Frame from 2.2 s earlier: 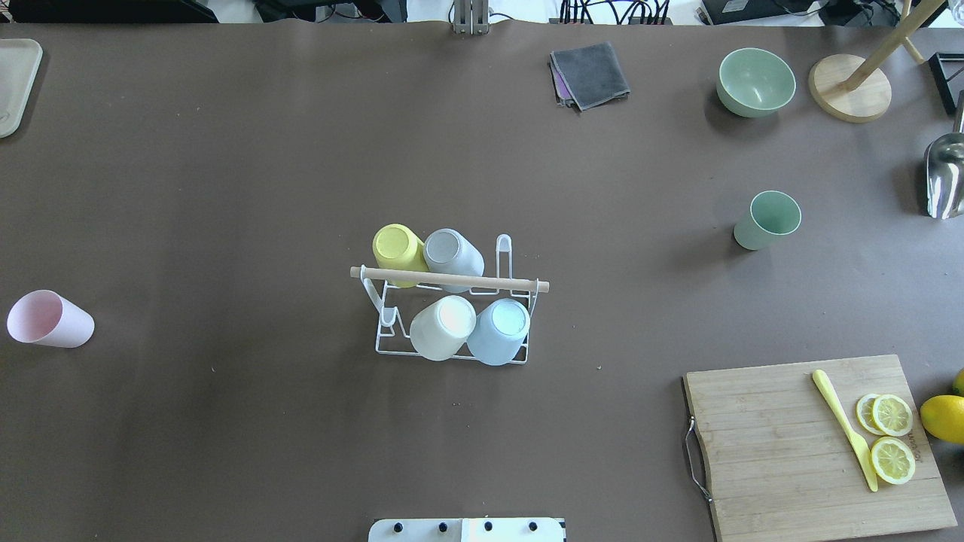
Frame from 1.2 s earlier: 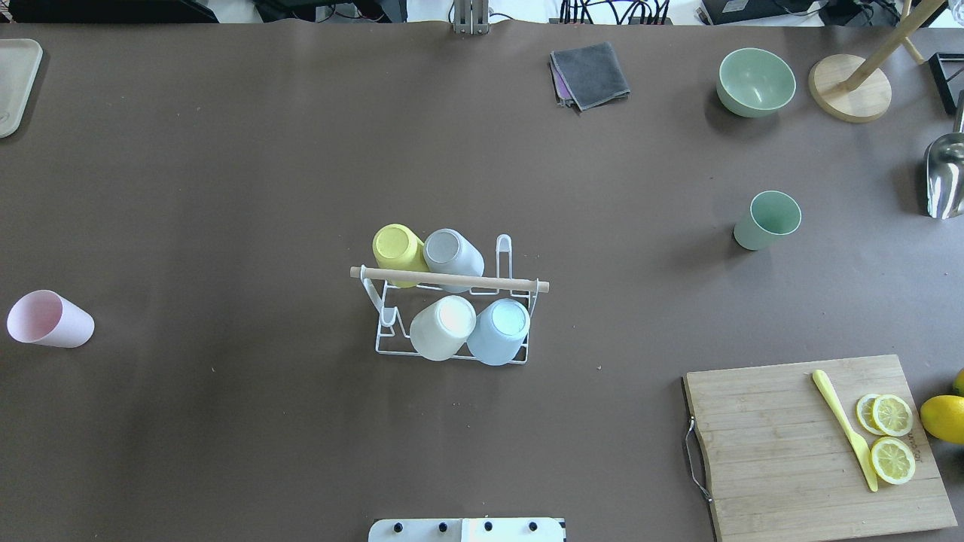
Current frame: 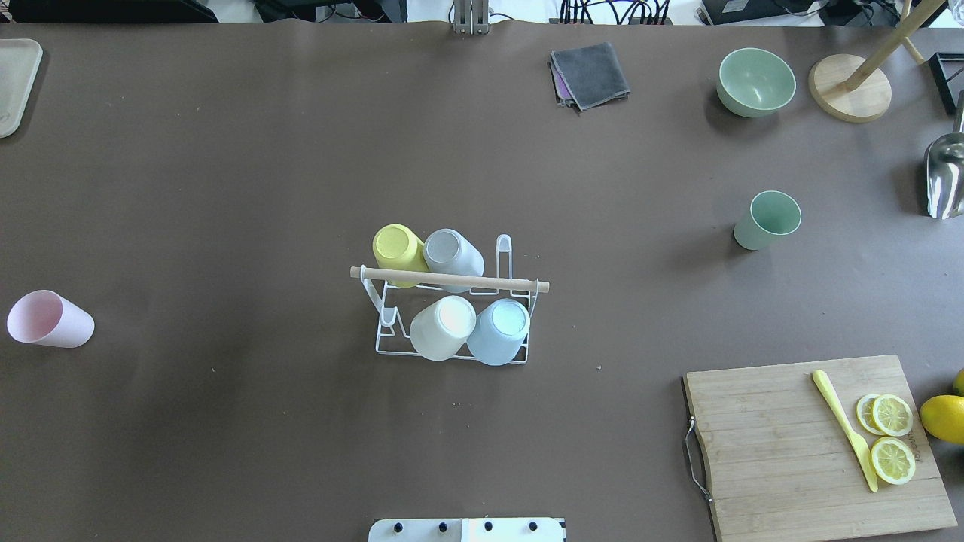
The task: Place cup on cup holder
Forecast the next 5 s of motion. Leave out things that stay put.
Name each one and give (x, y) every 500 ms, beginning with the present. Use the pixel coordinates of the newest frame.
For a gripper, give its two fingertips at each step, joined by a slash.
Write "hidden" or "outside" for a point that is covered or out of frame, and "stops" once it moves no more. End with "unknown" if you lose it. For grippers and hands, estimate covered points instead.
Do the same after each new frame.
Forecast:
robot's left gripper: outside outside outside outside outside outside (3, 236)/(28, 291) (40, 276)/(49, 333) (52, 266)/(51, 323) (74, 269)/(66, 325) (81, 278)/(73, 333)
robot's right gripper: outside outside outside (928, 199)/outside (860, 192)/(910, 183) (777, 175)/(827, 162) (755, 176)/(803, 157) (751, 191)/(797, 167) (737, 200)/(782, 172) (732, 206)/(770, 174) (725, 206)/(759, 175)

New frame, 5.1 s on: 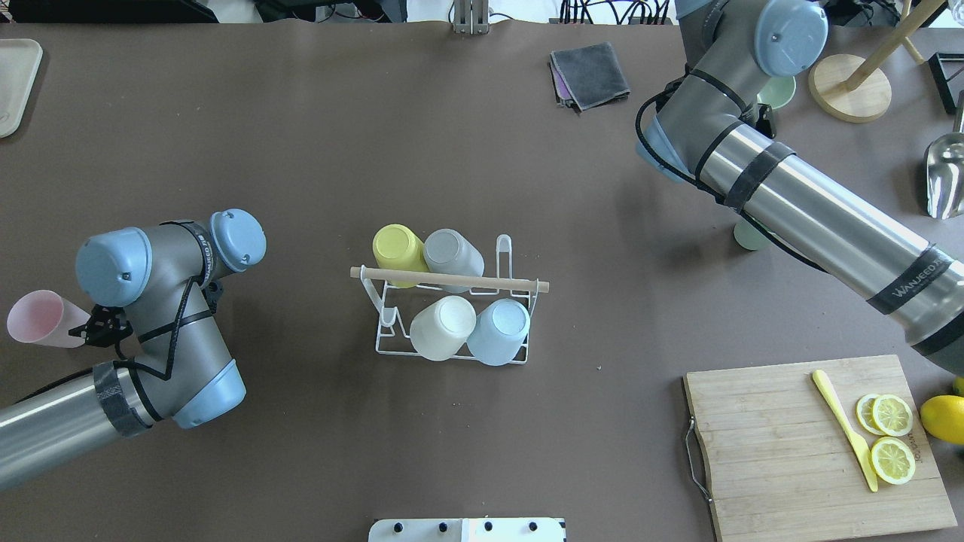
pink cup: (50, 319) (46, 319) (43, 319) (39, 319) (31, 319) (29, 318) hidden hidden (35, 200) (47, 162) (72, 151)
robot's left gripper: (81, 278)/(72, 333) (74, 282)/(65, 336) (60, 288)/(50, 343) (44, 296)/(34, 350) (34, 298)/(23, 352) (31, 300)/(22, 347) (29, 280)/(22, 322) (16, 239)/(11, 283) (19, 171)/(16, 218) (38, 130)/(38, 180) (66, 120)/(67, 170)
robot's right gripper: (722, 208)/(756, 176) (712, 226)/(743, 190) (716, 241)/(740, 202) (725, 245)/(746, 205) (734, 250)/(752, 209) (745, 250)/(761, 208) (750, 251)/(765, 208) (756, 252)/(770, 209) (761, 252)/(774, 209) (764, 251)/(777, 210) (770, 247)/(780, 214)

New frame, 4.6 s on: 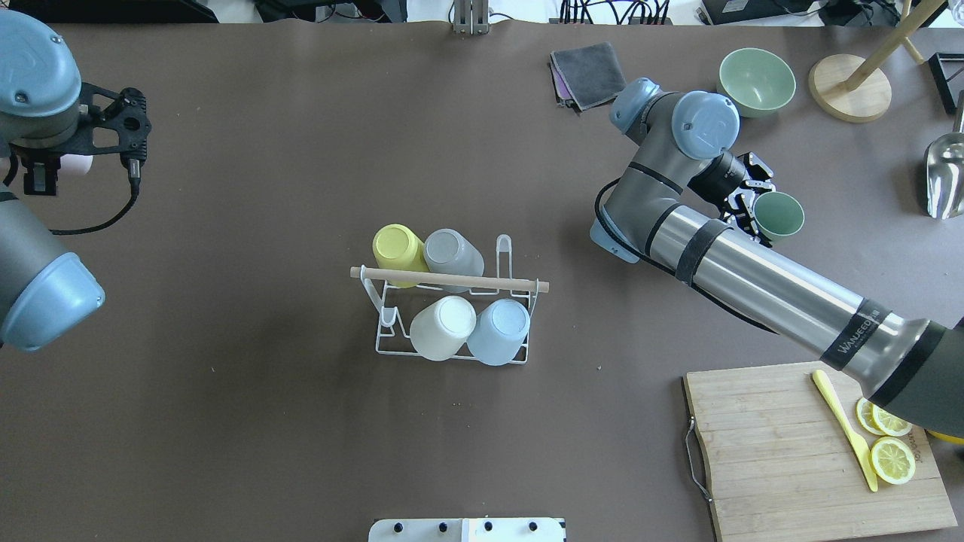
pink cup: (51, 157) (81, 149) (108, 140) (132, 139) (178, 156) (203, 177) (175, 190) (198, 248) (278, 300) (340, 292) (377, 310)
mint green cup: (771, 220) (776, 208) (767, 172) (715, 133) (662, 106) (628, 82) (585, 78) (557, 89) (527, 120) (508, 155) (502, 180)
robot's left gripper: (44, 126)/(44, 176) (78, 123)/(81, 172) (105, 119)/(113, 167) (134, 112)/(145, 160) (183, 139)/(197, 186) (215, 157)/(232, 207) (196, 165)/(216, 220) (230, 221)/(243, 285) (313, 266)/(321, 330) (370, 259)/(380, 316) (403, 284)/(412, 337)
robot's right gripper: (766, 250)/(777, 211) (772, 242)/(781, 210) (764, 203)/(777, 171) (711, 159)/(725, 128) (650, 130)/(669, 102) (616, 108)/(636, 80) (572, 108)/(592, 77) (547, 110)/(565, 76) (505, 152)/(523, 117) (492, 186)/(507, 146) (489, 210)/(500, 168)

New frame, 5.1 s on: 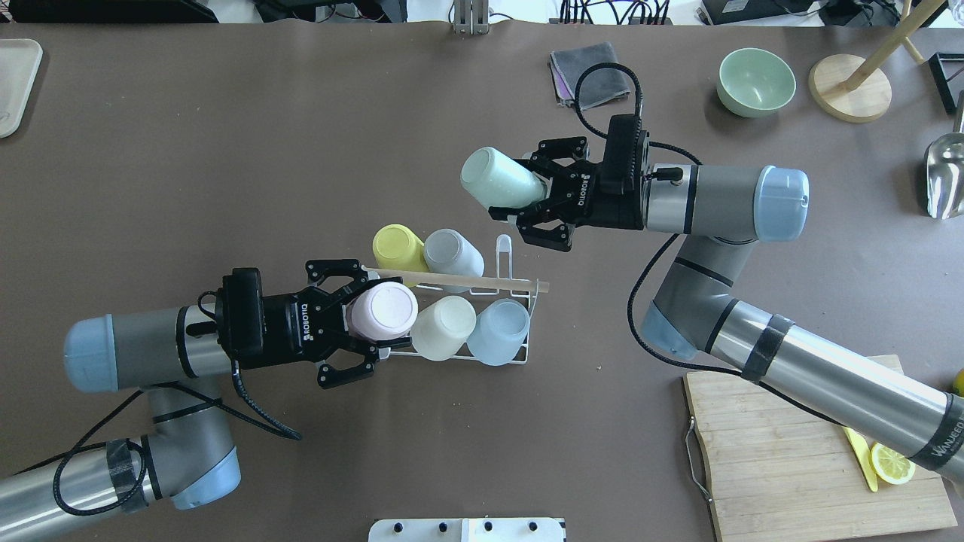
pink cup: (381, 312) (385, 309) (390, 301) (388, 305) (391, 316) (395, 321) stops
mint green cup: (502, 182) (489, 190) (484, 209) (488, 219) (499, 222) (509, 231) (517, 250) stops
robot's left gripper: (404, 284)/(412, 337) (407, 283)/(416, 335) (410, 275)/(421, 325) (405, 272)/(417, 330) (400, 267)/(415, 335) (389, 264)/(404, 333) (346, 274)/(362, 341) (297, 268)/(316, 330) (239, 234)/(267, 289) (178, 225)/(213, 273) (129, 196)/(173, 242)
robot's right gripper: (488, 210)/(499, 168) (474, 219)/(484, 176) (471, 238)/(480, 195) (477, 248)/(485, 205) (489, 252)/(496, 210) (497, 251)/(504, 209) (507, 258)/(517, 199) (537, 253)/(544, 195) (618, 251)/(627, 197) (712, 225)/(733, 184) (830, 237)/(866, 212)

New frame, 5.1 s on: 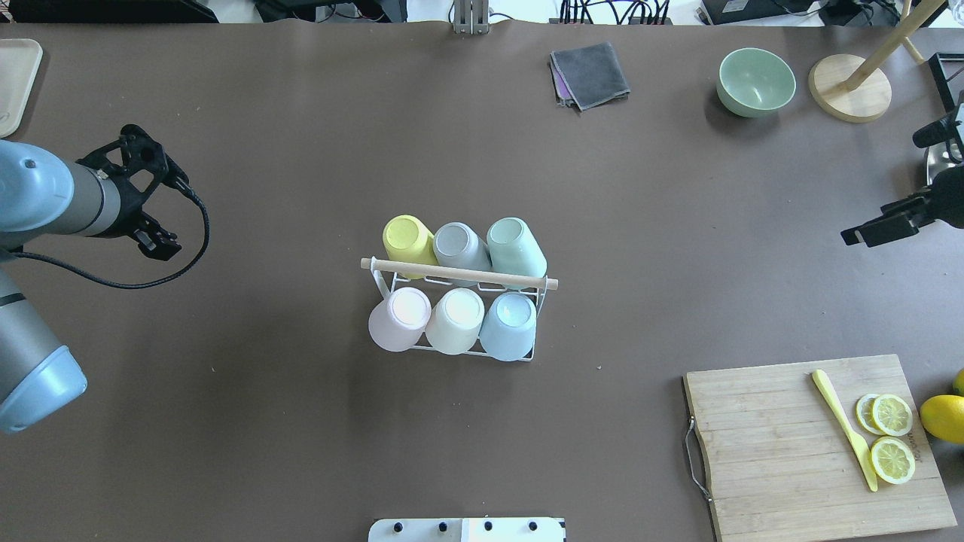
robot's left gripper: (124, 194)/(169, 239) (57, 191)/(111, 224) outside outside outside outside outside stops
robot's right gripper: (841, 240)/(879, 217) (913, 263)/(962, 261) outside outside outside outside outside outside outside outside outside

